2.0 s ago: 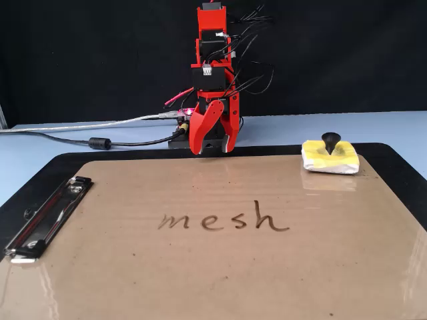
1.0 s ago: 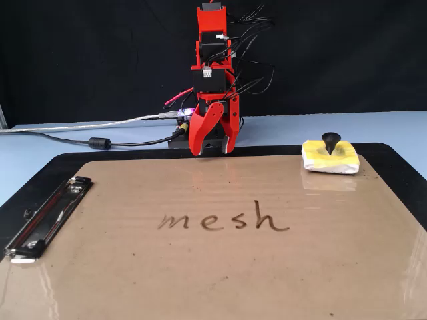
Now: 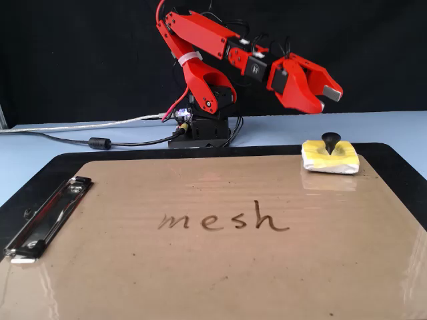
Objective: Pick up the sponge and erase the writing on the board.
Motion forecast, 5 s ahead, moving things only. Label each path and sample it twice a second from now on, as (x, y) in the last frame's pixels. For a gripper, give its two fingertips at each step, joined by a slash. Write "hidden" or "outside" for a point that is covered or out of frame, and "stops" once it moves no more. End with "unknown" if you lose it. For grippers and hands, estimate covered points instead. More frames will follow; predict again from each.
yellow and white sponge with black knob: (330, 156) (330, 156) (330, 156) (331, 155) (294, 161) (202, 177) (161, 236) (167, 219) (170, 200) (160, 213) (153, 225)
red robot gripper: (322, 110)/(340, 97) (339, 139)/(355, 123) (334, 156)/(349, 145) (341, 157)/(351, 149) (304, 162)/(310, 159) (196, 179)/(209, 180) (145, 239)/(161, 242) (152, 222)/(167, 224) (156, 202)/(169, 204) (143, 214)/(157, 217) (133, 225)/(147, 227)

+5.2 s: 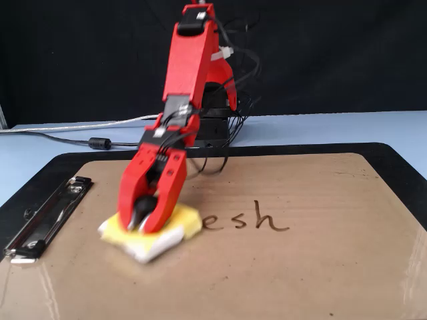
yellow and white sponge with black knob: (151, 229) (179, 214) (207, 199) (227, 190) (236, 192) (244, 190) (253, 188) (261, 185) (317, 199) (336, 156) (329, 154)
red robot gripper: (129, 229)/(143, 231) (163, 215)/(176, 216) (196, 202)/(209, 201) (219, 194)/(231, 193) (229, 195)/(242, 194) (240, 193)/(252, 192) (251, 192)/(263, 190) (261, 191)/(273, 188) (327, 201)/(339, 197) (355, 156)/(362, 148) (326, 152)/(336, 145)

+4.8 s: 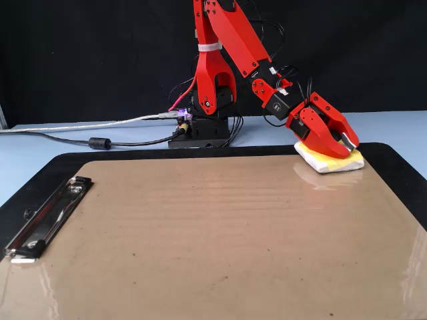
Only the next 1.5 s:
red robot gripper: (349, 155)/(355, 148) (292, 147)/(307, 142) (235, 138)/(258, 135) (201, 133)/(230, 131)

